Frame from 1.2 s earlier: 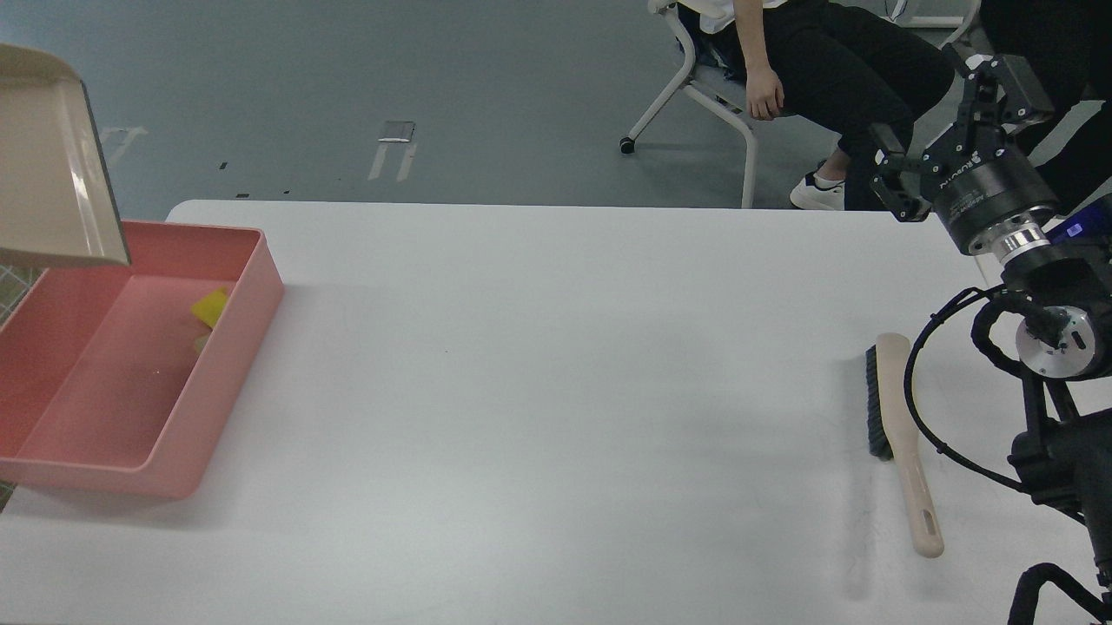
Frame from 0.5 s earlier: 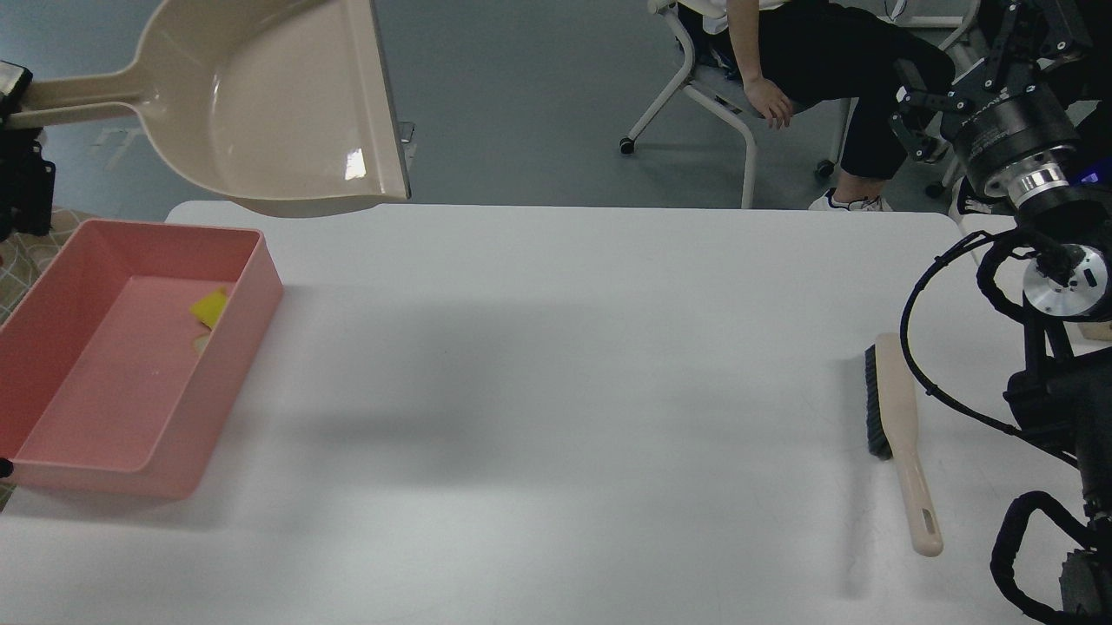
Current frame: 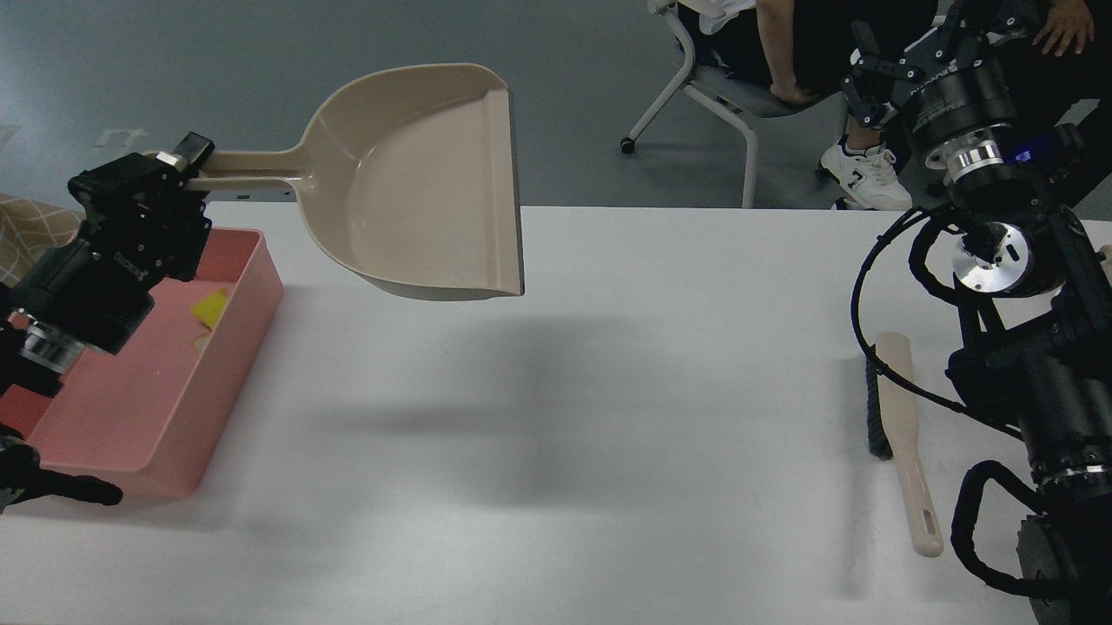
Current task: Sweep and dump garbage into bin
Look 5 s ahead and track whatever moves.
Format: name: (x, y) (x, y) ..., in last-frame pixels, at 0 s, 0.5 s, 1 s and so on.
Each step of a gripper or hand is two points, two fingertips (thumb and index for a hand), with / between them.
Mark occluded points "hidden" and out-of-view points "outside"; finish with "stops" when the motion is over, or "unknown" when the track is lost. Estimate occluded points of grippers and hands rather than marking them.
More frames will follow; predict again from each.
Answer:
beige dustpan: (407, 182) (509, 292) (573, 344) (589, 344) (589, 362) (591, 368) stops
human hand on the left: (817, 95)/(803, 106) (810, 99)/(799, 108) (805, 103)/(795, 111) (797, 104)/(788, 111) (786, 105)/(778, 112) (775, 106)/(766, 113) (780, 108)/(770, 115) (786, 106)/(776, 113) stops
human hand on the right: (1034, 42)/(1046, 52) (1046, 34)/(1058, 46) (1051, 26)/(1063, 38) outside outside outside outside outside outside outside outside
robot's left gripper: (189, 137)/(199, 151) (360, 237)/(362, 247) (439, 261)/(437, 271) (471, 295)/(468, 305) (469, 301)/(464, 319) (463, 291)/(453, 324) (391, 280)/(377, 315) (290, 139)/(295, 192) (137, 5)/(167, 72) (273, 16)/(296, 72) outside/(372, 63)
robot's right gripper: outside/(867, 21) outside/(872, 21) outside/(873, 28) outside/(872, 38) outside/(872, 46) outside/(872, 46) outside/(872, 47) outside/(869, 52) outside/(875, 30) outside outside

